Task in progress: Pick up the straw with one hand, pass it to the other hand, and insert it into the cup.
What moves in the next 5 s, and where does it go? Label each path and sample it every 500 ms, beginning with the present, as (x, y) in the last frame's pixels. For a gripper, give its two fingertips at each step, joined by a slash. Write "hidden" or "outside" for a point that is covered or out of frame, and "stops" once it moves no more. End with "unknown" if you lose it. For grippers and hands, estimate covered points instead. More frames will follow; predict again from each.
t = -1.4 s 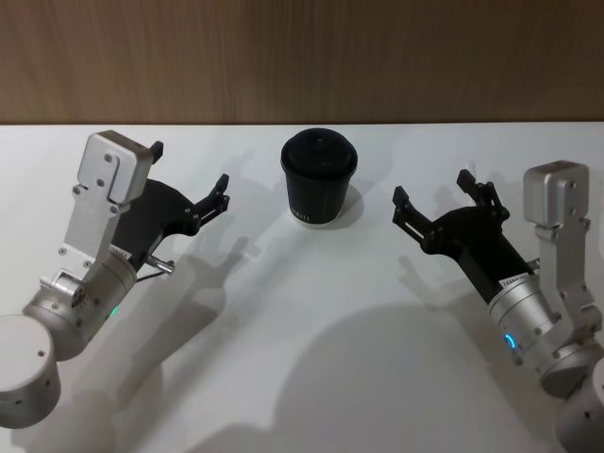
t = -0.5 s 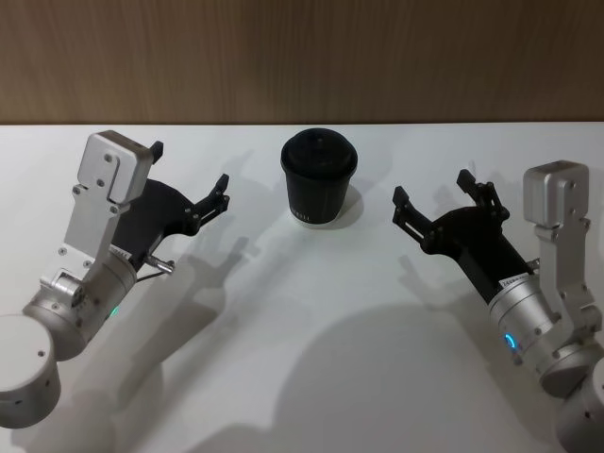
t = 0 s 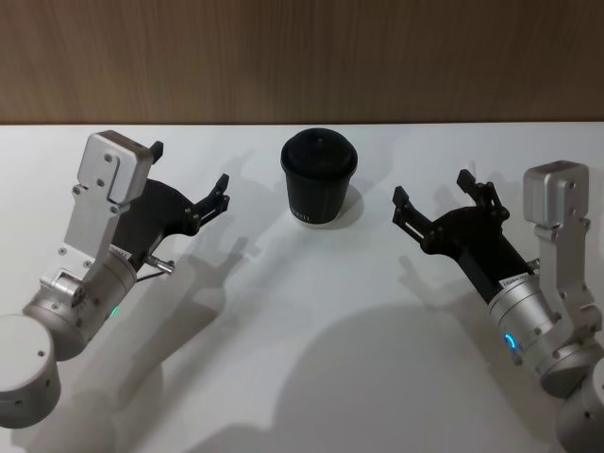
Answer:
robot's right gripper: (400, 191)/(463, 174) (400, 191)/(463, 174) (409, 193)/(473, 177) (435, 204)/(499, 193) (450, 214)/(514, 204) (457, 222)/(519, 213) (460, 229)/(521, 221) (458, 233)/(519, 225) (458, 238)/(517, 231) (468, 238)/(505, 233) (484, 239)/(493, 237)

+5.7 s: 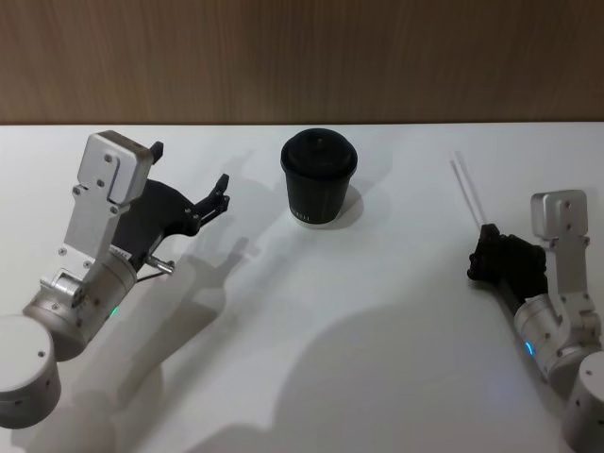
white translucent straw: (478, 205) (469, 160) (439, 122) (394, 117) (368, 118) (353, 123) (347, 125) stops
robot's left gripper: (160, 145)/(223, 178) (160, 145)/(223, 178) (160, 145)/(223, 178) (160, 145)/(223, 178) (160, 145)/(223, 178) (170, 146)/(231, 179) (186, 150)/(242, 180) (205, 142)/(251, 164) (227, 116)/(258, 123) (260, 89)/(280, 76) (285, 86)/(304, 65)
robot's right gripper: (488, 230)/(490, 229) (484, 193)/(486, 192) (461, 159)/(464, 158) (426, 150)/(428, 148) (398, 154)/(400, 152) (390, 157)/(392, 155) stops

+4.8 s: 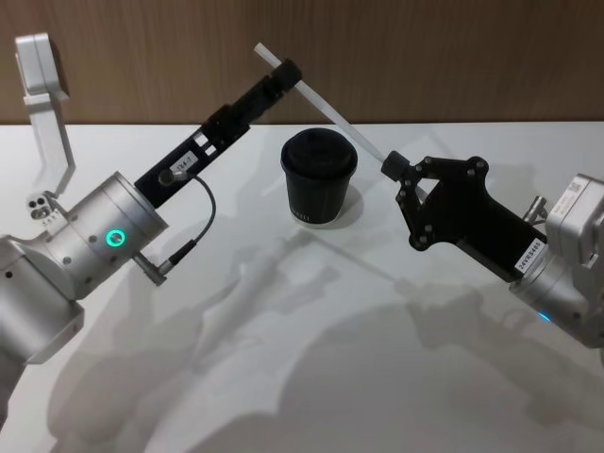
white translucent straw: (344, 125) (344, 125) (344, 125) (344, 125) (344, 126) (344, 126) (334, 126) (315, 113) (300, 78) (292, 55) (290, 42)
robot's left gripper: (277, 87)/(296, 68) (293, 85)/(312, 62) (301, 82)/(316, 61) (305, 76)/(312, 67) (305, 75)/(306, 74) (304, 75)/(305, 74) (296, 75)/(297, 74) (283, 55)/(285, 54) (278, 15)/(280, 15) outside outside
robot's right gripper: (387, 159)/(389, 157) (387, 159)/(389, 157) (387, 159)/(389, 157) (387, 159)/(389, 157) (387, 159)/(389, 157) (374, 167)/(393, 142) (360, 182)/(405, 127) (357, 188)/(411, 122) stops

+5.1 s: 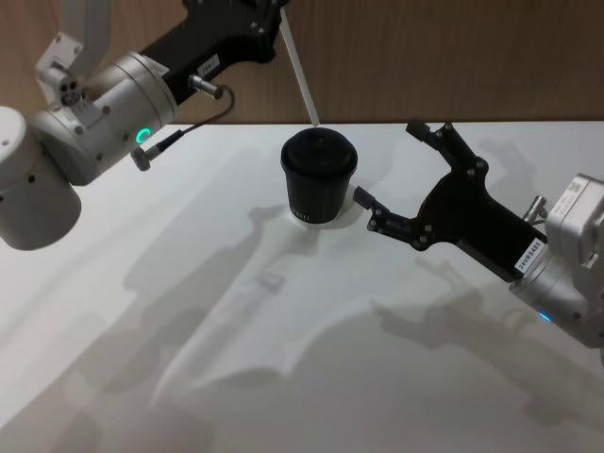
white translucent straw: (290, 40) (295, 43) (299, 53) (301, 62) (304, 72) (309, 83) (311, 96) (307, 114) (307, 125) stops
robot's left gripper: outside outside (296, 2)/(299, 4) (300, 15)/(303, 17) (304, 25)/(307, 27) (313, 39)/(316, 41) (312, 53)/(315, 54) (304, 59)/(316, 65) (291, 55)/(329, 73) (277, 77)/(331, 108) (267, 97)/(320, 129)
robot's right gripper: (357, 188)/(411, 122) (357, 188)/(411, 122) (357, 188)/(411, 122) (357, 188)/(411, 122) (357, 188)/(411, 122) (357, 188)/(411, 122) (357, 188)/(411, 122) (357, 188)/(411, 122) (358, 188)/(411, 122) (362, 163)/(418, 106) (371, 140)/(426, 103)

